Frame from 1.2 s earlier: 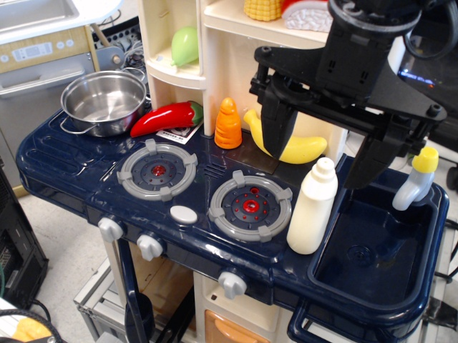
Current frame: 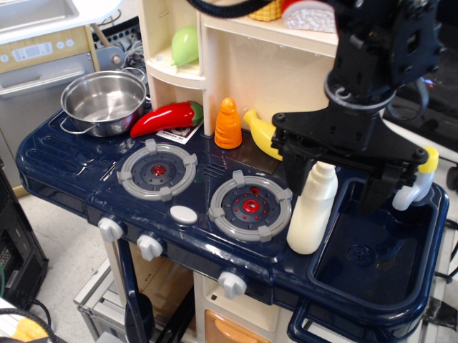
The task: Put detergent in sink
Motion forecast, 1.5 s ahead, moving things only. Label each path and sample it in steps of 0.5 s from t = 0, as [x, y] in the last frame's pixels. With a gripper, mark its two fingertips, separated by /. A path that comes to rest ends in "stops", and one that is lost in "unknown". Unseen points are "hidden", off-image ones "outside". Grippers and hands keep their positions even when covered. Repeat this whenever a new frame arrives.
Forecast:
white detergent bottle: [313, 209] [313, 209] [333, 212] [376, 228]
black robot gripper: [296, 193]/[364, 213] [289, 204]/[340, 221] [307, 210]/[356, 222] [349, 225]/[396, 236]

